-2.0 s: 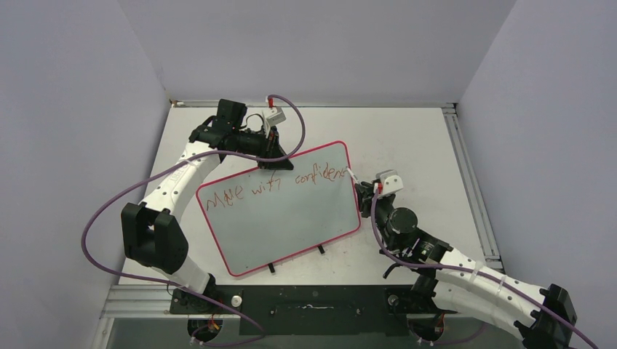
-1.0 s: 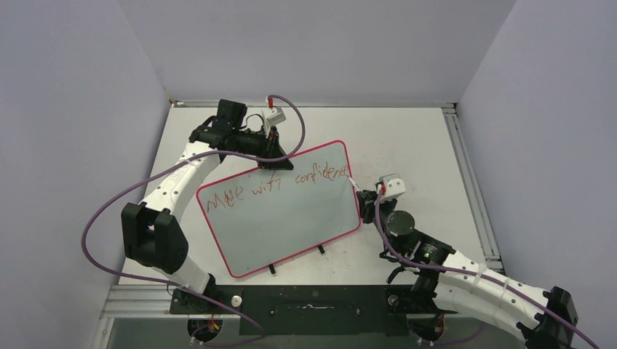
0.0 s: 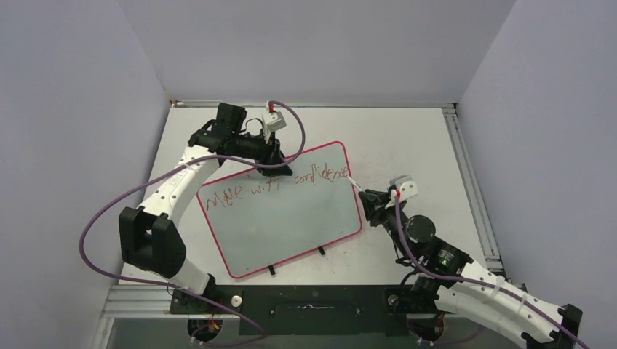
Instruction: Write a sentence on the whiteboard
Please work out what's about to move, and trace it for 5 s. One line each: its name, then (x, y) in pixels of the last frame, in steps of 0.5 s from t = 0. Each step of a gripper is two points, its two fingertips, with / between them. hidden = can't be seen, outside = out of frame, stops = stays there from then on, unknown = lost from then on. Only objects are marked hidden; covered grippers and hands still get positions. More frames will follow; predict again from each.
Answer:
white marker: (358, 188) (339, 197) (291, 231) (276, 222) (276, 224) (277, 229) (276, 224) (277, 226) (281, 228) (286, 224) (284, 224)
robot's right gripper: (361, 192)/(364, 190) (342, 200)/(345, 197) (294, 232)/(297, 229) (278, 223)/(281, 219) (279, 226)/(282, 223) (280, 230)/(283, 227) (279, 225)/(282, 222) (280, 225)/(284, 222) (284, 231)/(287, 228) (288, 226)/(292, 223) (287, 226)/(290, 223)

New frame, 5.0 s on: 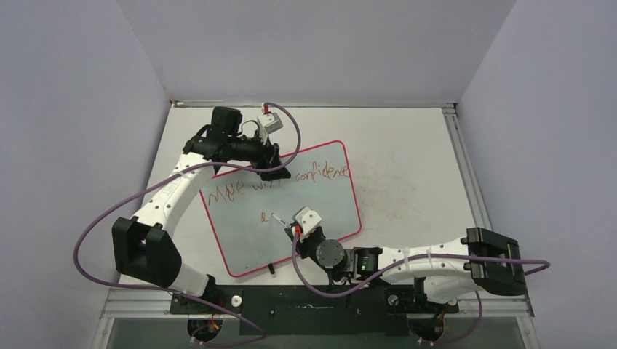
white marker: (283, 224) (286, 226) (284, 224) (288, 222) (290, 224) (293, 219) (297, 219) (301, 222) (305, 222) (307, 222) (311, 218)
robot's right gripper: (287, 227)/(290, 224) (291, 228)/(294, 225) (288, 226)/(291, 223) (291, 224)/(294, 221) (294, 227)/(298, 224) (297, 219)/(300, 216) (300, 221)/(304, 219) (303, 221)/(307, 218) (307, 217)/(310, 214) (309, 227)/(312, 224) (312, 221)/(316, 219)

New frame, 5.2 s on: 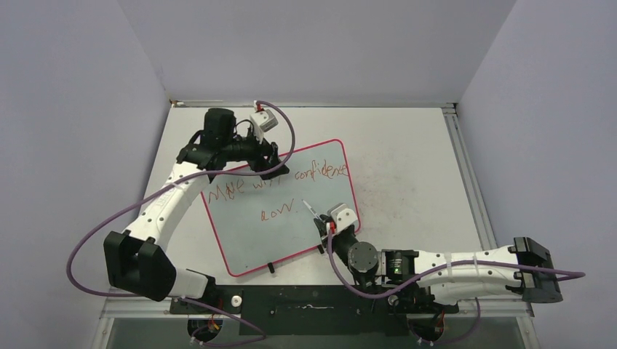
red-framed whiteboard: (281, 206) (281, 206) (281, 206) (281, 206) (281, 206) (281, 206) (281, 206) (281, 206) (282, 206) (285, 203) (291, 197)
white marker: (314, 214) (322, 209) (337, 192) (347, 180) (349, 180) (351, 181) (352, 181) (351, 182) stops
robot's left gripper: (277, 153)/(289, 169) (266, 141)/(284, 158) (250, 125)/(274, 140) (273, 171)/(295, 187) (283, 234)/(303, 240) (276, 265)/(291, 266) (265, 272)/(280, 272) (263, 269)/(275, 268) (267, 268)/(273, 268) (267, 263)/(272, 262) (264, 249)/(269, 248)
robot's right gripper: (316, 218)/(320, 215) (326, 213)/(330, 210) (331, 206)/(335, 204) (351, 175)/(355, 173) (356, 182)/(360, 180) (354, 184)/(358, 182) (355, 184)/(358, 182) (354, 185)/(357, 182) stops

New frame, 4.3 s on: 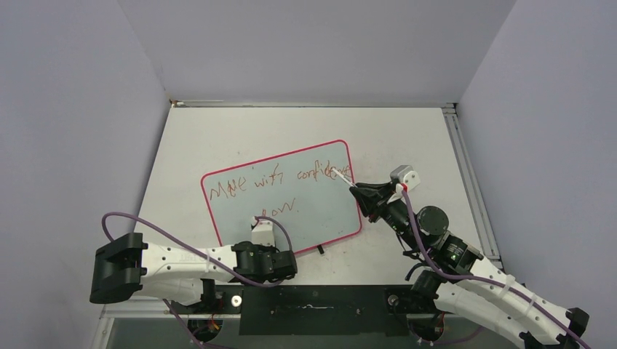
red-framed whiteboard: (283, 205) (289, 199) (294, 193) (300, 187) stops
red marker cap: hidden hidden hidden (293, 249) (293, 249) (293, 249) hidden hidden hidden hidden (309, 233)
robot's left gripper: (267, 266)/(272, 266) (265, 253)/(269, 253) (264, 242)/(269, 242) (263, 238)/(270, 238) (262, 234)/(274, 233) (281, 244)/(296, 250) (287, 249)/(302, 258) (291, 245)/(302, 251) (289, 249)/(296, 253) (294, 257)/(297, 259) (305, 240)/(307, 242)

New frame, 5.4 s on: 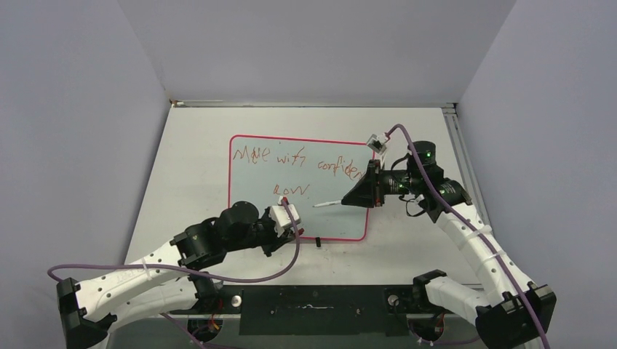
white marker: (336, 202) (329, 225) (329, 227) (329, 228) (328, 228) (326, 230) (322, 233) (318, 238) (317, 241) (319, 242) (321, 230)
red marker cap: (300, 232) (301, 236) (302, 238) (302, 239) (303, 239) (303, 240) (301, 243) (300, 247) (299, 250) (300, 251) (300, 234)
robot's left gripper: (293, 233)/(295, 237) (295, 237)/(297, 241) (296, 238)/(297, 242) (296, 239)/(298, 243) (296, 239)/(298, 243) (296, 240)/(297, 244) (296, 241)/(297, 245) (295, 245)/(296, 249) (295, 249)/(296, 252) (295, 235)/(300, 250) (287, 212)/(303, 231)
robot's right gripper: (342, 201)/(343, 199) (335, 223)/(335, 221) (334, 223)/(335, 222) (334, 224)/(334, 223) (334, 226)/(334, 224) (331, 227)/(331, 225) (326, 231)/(326, 230) (320, 236)/(320, 235) (319, 240)/(320, 238) (322, 241)/(322, 240) (323, 227)/(323, 226)

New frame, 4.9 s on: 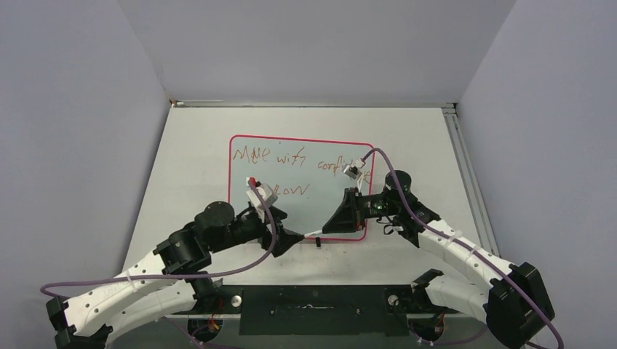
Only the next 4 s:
white marker: (321, 232) (323, 213) (323, 210) (321, 207) (321, 203) (323, 199) (345, 179) (381, 177) hidden
red marker cap: (300, 236) (300, 214) (299, 210) (298, 207) (297, 203) (299, 196) (324, 171) (370, 168) hidden
robot's left gripper: (288, 214)/(303, 234) (290, 203)/(300, 208) (297, 204)/(298, 205) (297, 199)/(298, 200) (296, 195)/(297, 196) (300, 188)/(301, 189) (293, 194)/(304, 200) (232, 158)/(260, 161) (186, 171)/(220, 166)
robot's right gripper: (323, 230)/(323, 228) (326, 212)/(325, 210) (326, 209)/(326, 208) (325, 206)/(324, 204) (323, 204)/(322, 201) (325, 199)/(324, 196) (340, 188)/(341, 186) (398, 165)/(402, 166) (395, 199)/(406, 203)

